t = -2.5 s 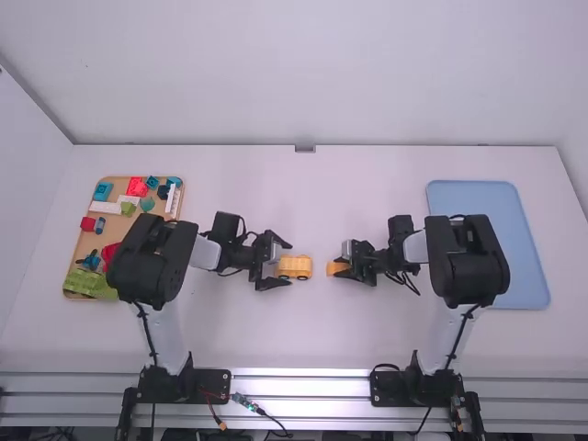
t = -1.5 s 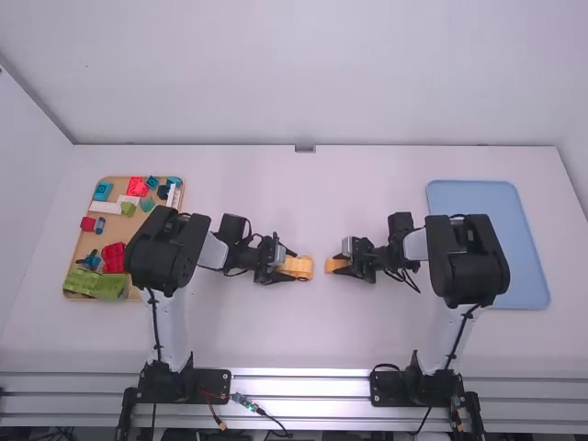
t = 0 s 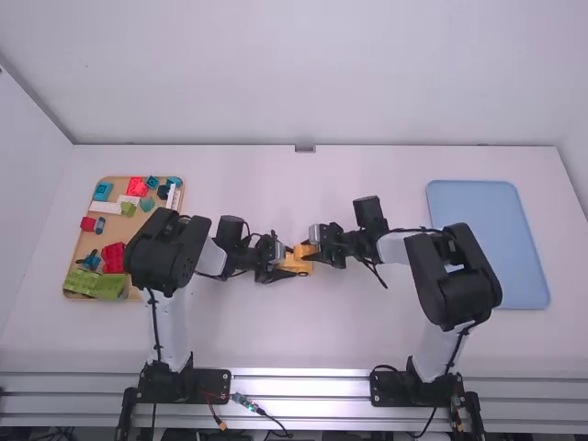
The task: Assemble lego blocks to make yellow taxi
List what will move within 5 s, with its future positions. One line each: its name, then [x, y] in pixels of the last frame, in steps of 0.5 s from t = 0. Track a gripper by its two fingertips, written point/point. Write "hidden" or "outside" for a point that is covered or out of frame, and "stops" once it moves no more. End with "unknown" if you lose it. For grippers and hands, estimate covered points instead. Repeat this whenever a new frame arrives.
robot's left gripper: [295, 253]/[296, 273] [295, 251]/[296, 270] [297, 251]/[298, 270] [297, 251]/[299, 270] [296, 249]/[298, 268] [295, 248]/[297, 267] [296, 248]/[298, 268] [297, 249]/[299, 271] [296, 245]/[300, 277] [279, 241]/[284, 275] [256, 228]/[264, 262]
robot's right gripper: [303, 255]/[302, 245] [294, 260]/[294, 249] [292, 258]/[292, 248] [293, 258]/[293, 248] [290, 257]/[290, 247] [289, 256]/[290, 246] [291, 263]/[290, 246] [304, 270]/[304, 235] [320, 263]/[325, 226] [324, 270]/[330, 234] [310, 276]/[314, 242]

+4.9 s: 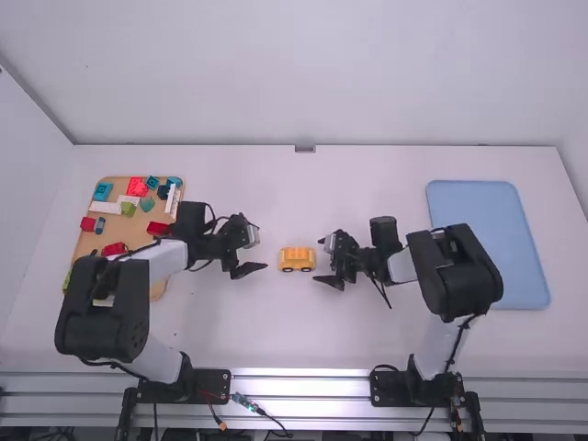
yellow lego car body with wheels: [298, 260] [298, 260] [297, 262] [301, 258] [376, 209] [448, 221] [465, 236] [467, 240] [467, 240] hidden hidden
yellow lego roof block: [303, 254] [303, 254] [302, 255] [307, 252] [382, 205] hidden hidden hidden [472, 242] hidden hidden
robot's left gripper: [260, 230]/[267, 265] [254, 229]/[262, 263] [254, 229]/[262, 263] [254, 229]/[262, 263] [254, 227]/[262, 261] [254, 225]/[262, 259] [254, 225]/[262, 260] [254, 225]/[262, 260] [245, 208]/[261, 237] [224, 211]/[254, 219] [205, 198]/[236, 201]
robot's right gripper: [314, 276]/[319, 242] [295, 272]/[296, 238] [289, 269]/[288, 250] [293, 265]/[294, 247] [365, 215]/[377, 198] [446, 214]/[468, 206] [452, 233]/[472, 230] [447, 233]/[480, 230] [447, 221]/[485, 217] [413, 216]/[452, 208] [399, 205]/[435, 200]

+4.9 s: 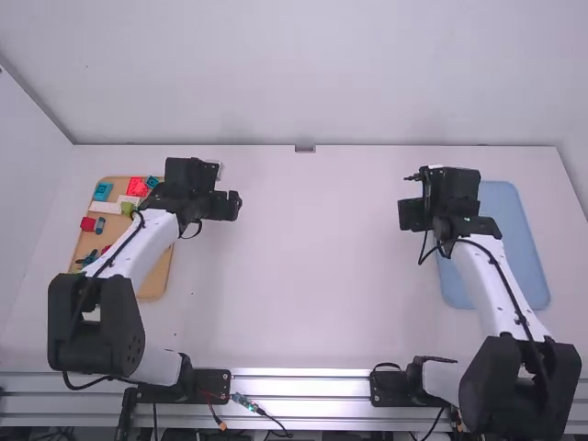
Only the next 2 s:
robot's left gripper: [209, 200]/[240, 203] [193, 199]/[219, 201] [195, 234]/[207, 235] [202, 269]/[202, 269] [200, 269]/[200, 269]
robot's right gripper: [401, 208]/[438, 201] [405, 205]/[433, 205] [413, 235]/[425, 235] [413, 266]/[413, 266] [417, 259]/[417, 259]

